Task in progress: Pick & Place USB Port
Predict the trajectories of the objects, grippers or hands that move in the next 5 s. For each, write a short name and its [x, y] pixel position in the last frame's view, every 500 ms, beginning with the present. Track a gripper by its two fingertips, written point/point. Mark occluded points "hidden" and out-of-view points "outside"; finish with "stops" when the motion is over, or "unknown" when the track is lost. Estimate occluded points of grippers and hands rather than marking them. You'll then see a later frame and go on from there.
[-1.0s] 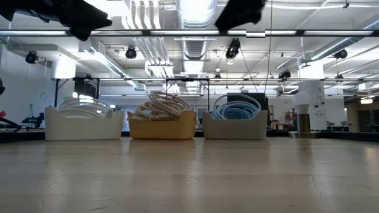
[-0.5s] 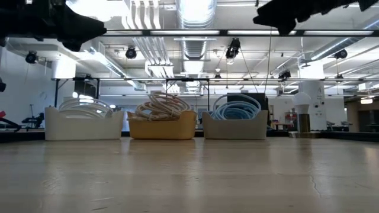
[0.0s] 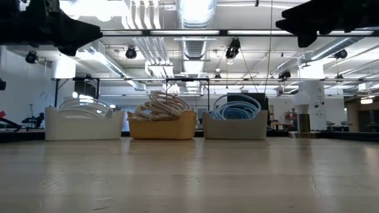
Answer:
robot's left gripper: [105, 41]/[103, 38] [101, 51]/[99, 48] [101, 54]/[100, 51] [101, 57]/[101, 53] [101, 66]/[100, 63] [101, 71]/[101, 68] stops
robot's right gripper: [280, 16]/[274, 24] [295, 26]/[288, 34] [312, 22]/[301, 30] [319, 14]/[306, 21] [303, 42]/[295, 47] [303, 50]/[296, 55] stops

